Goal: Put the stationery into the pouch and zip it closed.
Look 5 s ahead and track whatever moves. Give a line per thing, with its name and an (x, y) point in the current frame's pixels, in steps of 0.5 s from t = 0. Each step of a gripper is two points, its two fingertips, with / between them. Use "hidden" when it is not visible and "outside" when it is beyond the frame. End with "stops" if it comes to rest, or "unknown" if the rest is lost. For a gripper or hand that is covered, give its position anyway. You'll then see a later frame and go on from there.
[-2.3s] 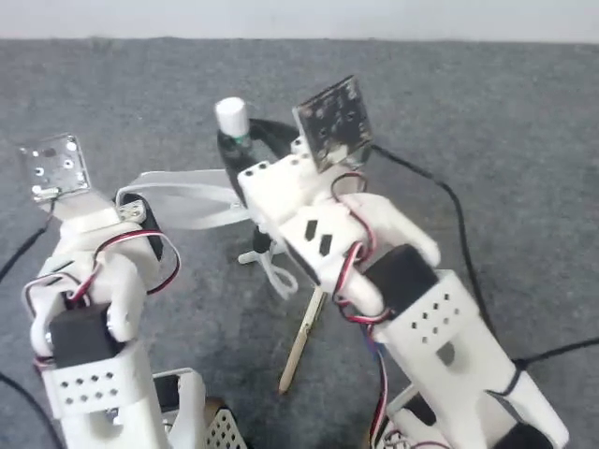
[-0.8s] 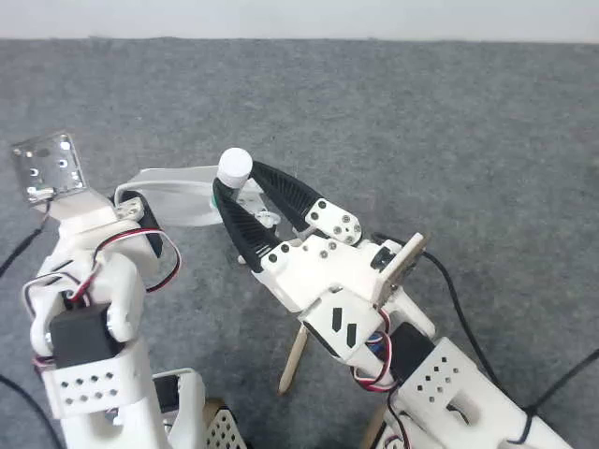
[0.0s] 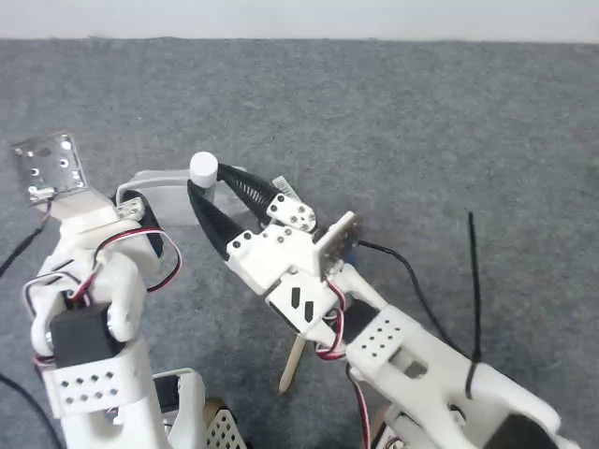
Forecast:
translucent white zipper pouch: (190, 197) (190, 198) (186, 198) (182, 198) (174, 198) (167, 199) (160, 199) stops
green and white glue stick: (202, 180) (197, 188) (189, 195) (181, 202) (171, 203) (164, 204) (156, 205) stops
left gripper: (118, 196)/(126, 193) (119, 198)/(128, 195) (117, 199)/(125, 195) (115, 199)/(123, 195) (105, 201)/(113, 197) (98, 203)/(106, 199) (91, 205)/(99, 200) stops
right gripper: (190, 182)/(218, 166) (194, 190)/(219, 170) (213, 191)/(240, 168) (233, 192)/(262, 165) (268, 204)/(300, 184) (308, 237)/(339, 219) (330, 265)/(361, 247) (331, 265)/(360, 248) (333, 265)/(360, 250) (334, 263)/(358, 251) (336, 261)/(355, 251)

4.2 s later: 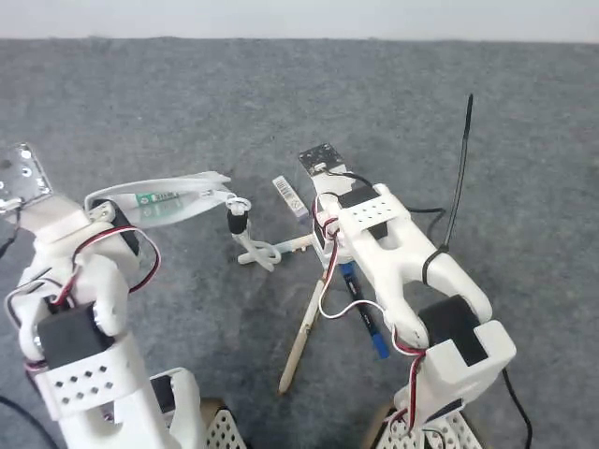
blue and black marker: (360, 301) (360, 297) (360, 293) (356, 297) (346, 304) (308, 292) (252, 250) (222, 214) (220, 189) (215, 166) (195, 169)
right gripper: (333, 265)/(359, 251) (335, 262)/(356, 251) (337, 260)/(353, 251) (330, 264)/(344, 254) (313, 268)/(329, 257) (276, 249)/(294, 235) (230, 204)/(248, 190) (211, 175)/(231, 163) (224, 165)/(248, 151) (225, 149)/(250, 134) (198, 155)/(219, 143)

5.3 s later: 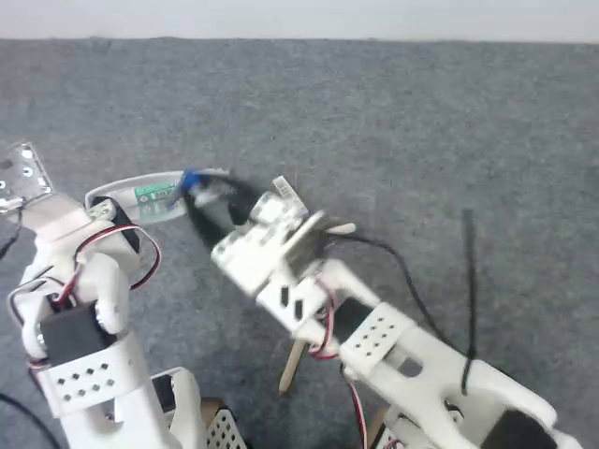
translucent white zipper pouch: (160, 196) (153, 198) (147, 199) (126, 199) (120, 199) stops
green and white glue stick: (156, 199) (151, 201) (145, 202) (123, 202) (116, 202) stops
blue and black marker: (182, 189) (170, 193) (158, 198) (139, 200) (134, 200) stops
lilac eraser with barcode: (291, 198) (291, 198) (291, 198) (291, 198) (291, 198) (291, 198) hidden hidden (295, 202) (305, 225) (316, 246)
left gripper: (91, 203)/(99, 198) (85, 205)/(93, 200) (78, 207)/(87, 201) (58, 210)/(67, 205) (52, 211)/(61, 206) stops
right gripper: (183, 189)/(201, 176) (180, 208)/(200, 186) (177, 228)/(200, 195) (211, 222)/(237, 190) (266, 194)/(297, 172) (277, 201)/(310, 183) (279, 210)/(310, 192) (282, 210)/(307, 194) (286, 208)/(304, 196) (295, 225)/(311, 214) (302, 239)/(317, 228)

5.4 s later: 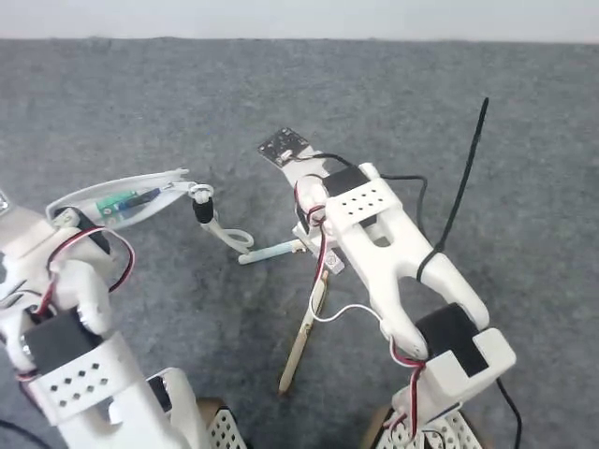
translucent white zipper pouch: (120, 199) (120, 199) (120, 199) (120, 199) (125, 198) (147, 195) (181, 190) stops
green and white glue stick: (116, 202) (116, 202) (116, 202) (116, 202) (120, 200) (138, 198) (166, 197) stops
blue and black marker: (134, 200) (134, 200) (134, 200) (134, 200) (138, 199) (156, 195) (185, 190) (192, 191) (191, 190) (190, 189) hidden
lilac eraser with barcode: (324, 252) (319, 250) (314, 244) (311, 248) (298, 237) (286, 217) (274, 199) (254, 194) (233, 182) (212, 170) (202, 173)
left gripper: (52, 213)/(61, 208) (52, 213)/(61, 208) (52, 213)/(61, 208) (52, 213)/(61, 208) (58, 211)/(66, 205) (80, 204)/(88, 200) (113, 198)/(122, 194) (122, 197)/(130, 193) stops
right gripper: (306, 241)/(322, 230) (301, 240)/(317, 229) (297, 235)/(313, 224) (293, 238)/(309, 227) (282, 239)/(304, 225) (272, 225)/(298, 211) (259, 205)/(287, 193) (237, 200)/(266, 185) (218, 187)/(244, 172) (199, 174)/(222, 159) (188, 177)/(210, 162)

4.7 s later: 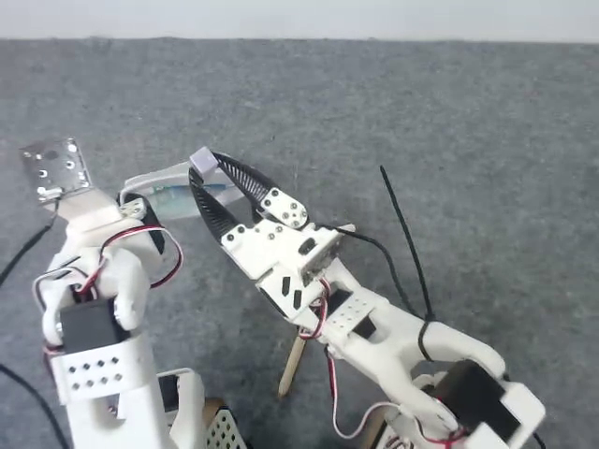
translucent white zipper pouch: (186, 189) (184, 189) (182, 189) (182, 190) (182, 190) (182, 190) (183, 191) (180, 192) (174, 192) (168, 193) (164, 194)
lilac eraser with barcode: (204, 166) (200, 178) (196, 191) (199, 201) hidden hidden hidden hidden hidden hidden hidden
left gripper: (123, 198)/(131, 195) (119, 199)/(127, 195) (115, 200)/(123, 196) (114, 200)/(123, 196) (114, 200)/(123, 196) (114, 200)/(123, 196) (114, 200)/(123, 196) (112, 202)/(121, 198) (105, 204)/(114, 200) (98, 207)/(106, 202) (92, 209)/(100, 204)
right gripper: (191, 169)/(213, 154) (186, 182)/(208, 167) (182, 195)/(202, 179) (180, 202)/(199, 186) (183, 205)/(201, 187) (189, 208)/(208, 184) (205, 220)/(222, 196) (247, 226)/(268, 206) (271, 222)/(299, 208) (288, 221)/(323, 212) (302, 222)/(341, 218)

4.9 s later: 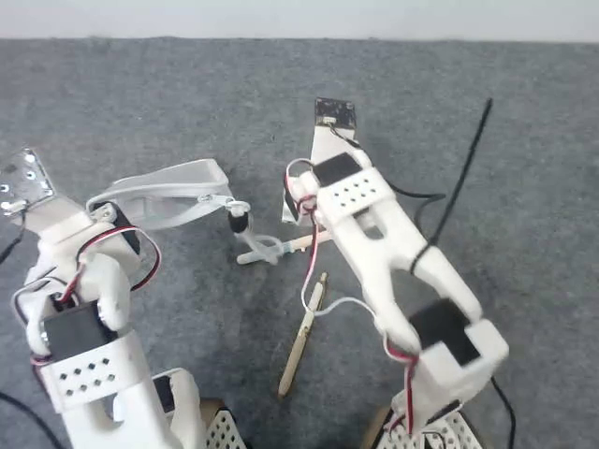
pastel pink and blue pen: (297, 244) (297, 244) (297, 244) (297, 244) (306, 253) (305, 243) (326, 246) (335, 247) (336, 242) (334, 236) (339, 231)
right gripper: (302, 221)/(342, 216) (302, 228)/(341, 224) (302, 230)/(338, 227) (305, 228)/(335, 227) (312, 225)/(330, 230) (310, 207)/(328, 211) (321, 201)/(340, 203) (327, 196)/(346, 197) (328, 197)/(349, 197) (334, 191)/(356, 195) (344, 187)/(368, 192)

